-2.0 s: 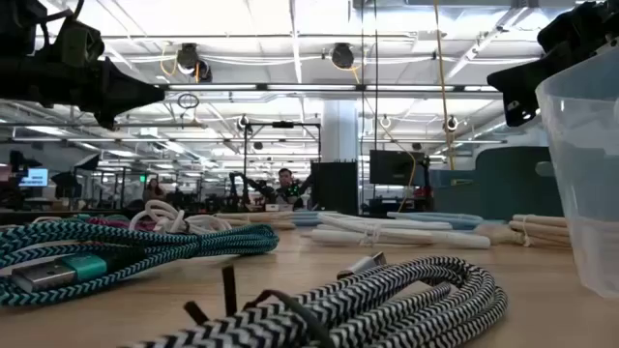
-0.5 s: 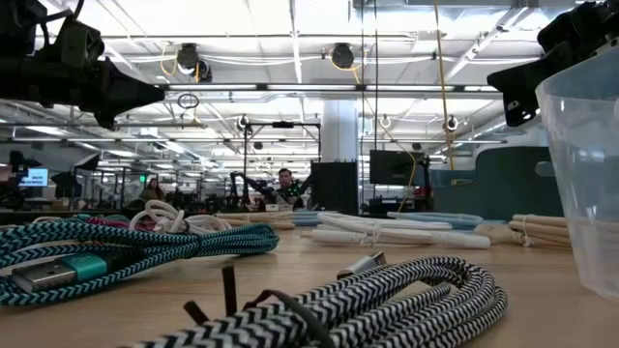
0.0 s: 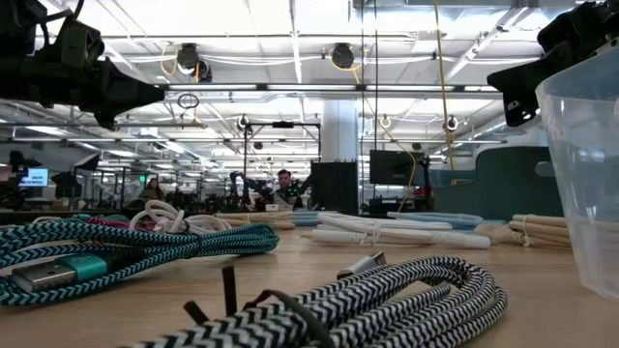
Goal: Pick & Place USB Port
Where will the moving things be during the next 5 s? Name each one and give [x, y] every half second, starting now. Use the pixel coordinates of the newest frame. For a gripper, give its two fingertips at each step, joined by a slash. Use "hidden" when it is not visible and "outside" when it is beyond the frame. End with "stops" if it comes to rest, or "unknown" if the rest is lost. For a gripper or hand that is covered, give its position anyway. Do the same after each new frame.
robot's left gripper: [165, 96]/[165, 94] [165, 96]/[165, 94] [165, 96]/[165, 94] [165, 95]/[165, 94] outside outside outside outside outside outside outside
robot's right gripper: [487, 84]/[487, 84] [487, 84]/[487, 84] [487, 84]/[487, 84] [487, 84]/[487, 84] [492, 8]/[492, 8] outside outside outside outside [403, 77]/[408, 89] [415, 141]/[417, 150]

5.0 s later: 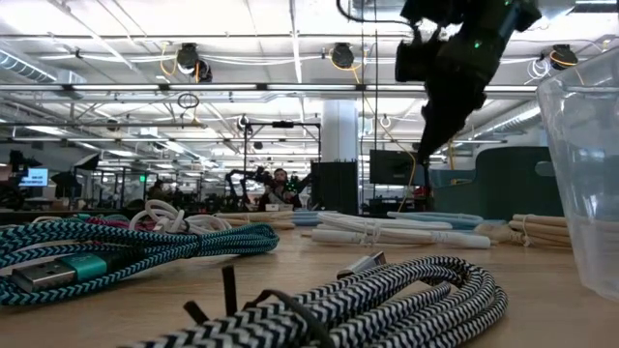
light blue cable bundle: [437, 221] [437, 221] [437, 221] [437, 221] [437, 221] [441, 222] [413, 206] [360, 129] [408, 65] hidden hidden
thick white cable bundle: [395, 233] [395, 233] [395, 233] [395, 233] [395, 233] [395, 233] [384, 234] [370, 235] stops
teal and black braided USB cable: [128, 257] [128, 257] [128, 257] [128, 257] [128, 257] [128, 257] [125, 258] [112, 260] stops
robot's right gripper: [415, 141]/[417, 150] [411, 191]/[415, 194] [396, 190]/[407, 194] [397, 196]/[410, 202] [412, 221]/[425, 227] [420, 226]/[425, 228] [381, 201]/[382, 201] [309, 88]/[310, 88] [424, 72]/[424, 72] [484, 141]/[485, 141] [473, 172]/[473, 172]

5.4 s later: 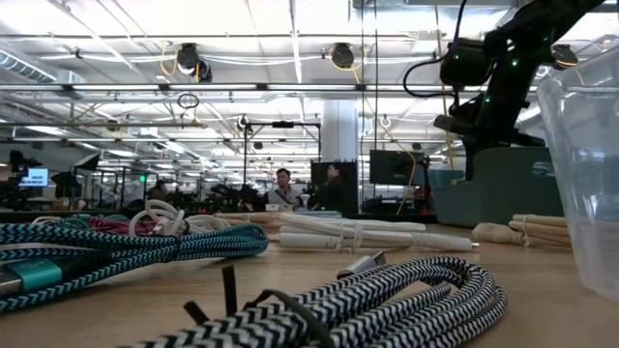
robot's right gripper: [473, 174]/[474, 174] [471, 188]/[472, 188] [477, 194]/[477, 194] [475, 194]/[476, 194] [472, 194]/[478, 194] [463, 181]/[476, 182] [427, 93]/[435, 100] [416, 19]/[418, 30] outside outside outside

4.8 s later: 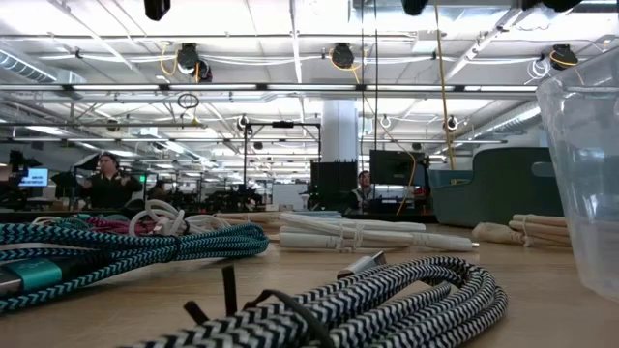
robot's left gripper: outside outside [219, 1]/outside [124, 152]/[127, 151] [52, 159]/[56, 160] [18, 159]/[40, 162] [4, 165]/[47, 173] [3, 166]/[41, 174] [19, 218]/[62, 217] outside/[29, 210] outside/[36, 232]

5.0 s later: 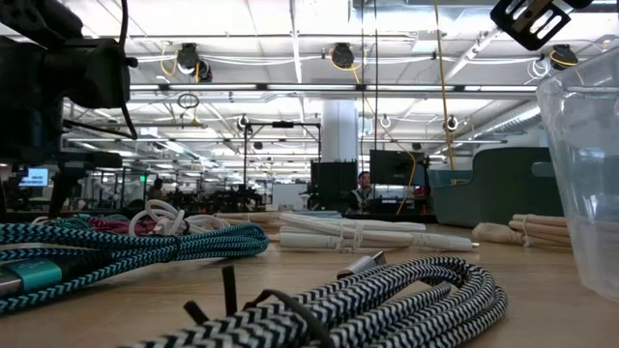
small white coiled cable: [48, 222] [45, 223] [54, 218] [112, 178] [153, 95] [218, 22] hidden hidden hidden hidden hidden
robot's left gripper: outside/[36, 232] [7, 233]/[31, 232] [47, 230]/[51, 229] [96, 185]/[97, 185] [161, 94]/[161, 94] [236, 8]/[236, 7] outside outside outside outside outside
robot's right gripper: outside outside outside outside outside outside outside outside/[339, 5] outside outside outside

